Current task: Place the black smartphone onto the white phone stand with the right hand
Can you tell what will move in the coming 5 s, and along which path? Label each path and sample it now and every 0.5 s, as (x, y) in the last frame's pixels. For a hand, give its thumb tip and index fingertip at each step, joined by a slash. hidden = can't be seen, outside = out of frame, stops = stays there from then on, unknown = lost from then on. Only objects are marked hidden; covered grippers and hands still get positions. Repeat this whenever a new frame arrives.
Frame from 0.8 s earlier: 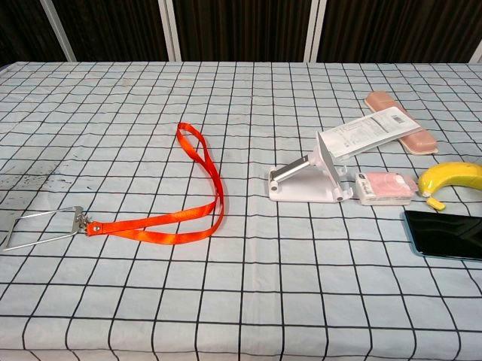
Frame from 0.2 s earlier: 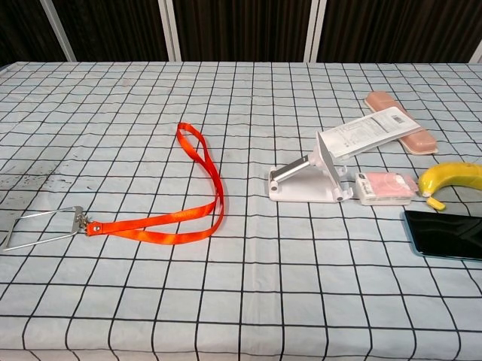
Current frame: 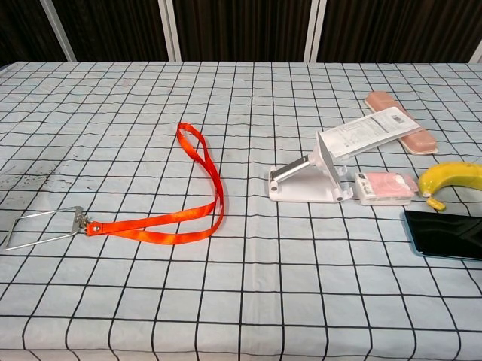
black smartphone with blue edges: (461, 236) (461, 236) (461, 236) (461, 236) (461, 237) (461, 239) (464, 239) (459, 195) (439, 129) (384, 102) (349, 103)
right robot hand: outside outside (478, 261)/(462, 206) (471, 264)/(455, 211) (463, 265)/(450, 215) (459, 265)/(450, 218) (461, 265)/(453, 217) (456, 222)/(448, 175) (437, 142)/(430, 94) (384, 105)/(381, 61) (347, 104)/(348, 65)

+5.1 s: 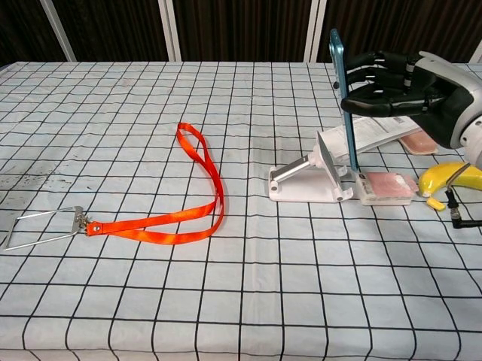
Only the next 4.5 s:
black smartphone with blue edges: (345, 104) (336, 115) (339, 129) (340, 138) (337, 139) (335, 141) (332, 141) (327, 142) stops
right robot hand: (342, 105)/(343, 66) (331, 115)/(334, 79) (334, 128)/(337, 94) (337, 138)/(338, 105) (334, 139)/(334, 106) (331, 141)/(332, 108) (330, 152)/(331, 125) (331, 160)/(337, 119) (348, 171)/(361, 113) (393, 177)/(403, 114)

